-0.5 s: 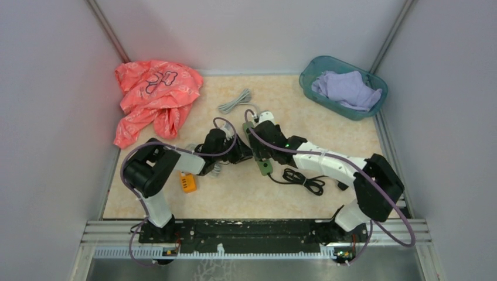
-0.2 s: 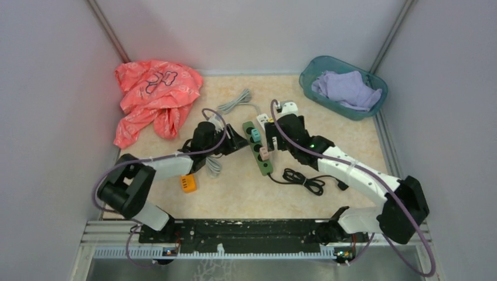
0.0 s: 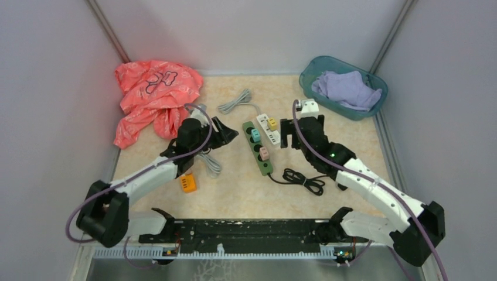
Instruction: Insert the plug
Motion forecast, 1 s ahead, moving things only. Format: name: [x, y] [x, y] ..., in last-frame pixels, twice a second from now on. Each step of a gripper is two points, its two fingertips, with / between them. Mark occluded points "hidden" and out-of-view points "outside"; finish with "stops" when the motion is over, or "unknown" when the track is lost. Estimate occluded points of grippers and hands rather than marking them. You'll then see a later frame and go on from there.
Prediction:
robot's left gripper: [228, 135]/[237, 132] [179, 128]/[198, 125] [151, 134]/[173, 132]
robot's right gripper: [283, 134]/[307, 131] [310, 133]/[336, 134] [318, 134]/[344, 137]

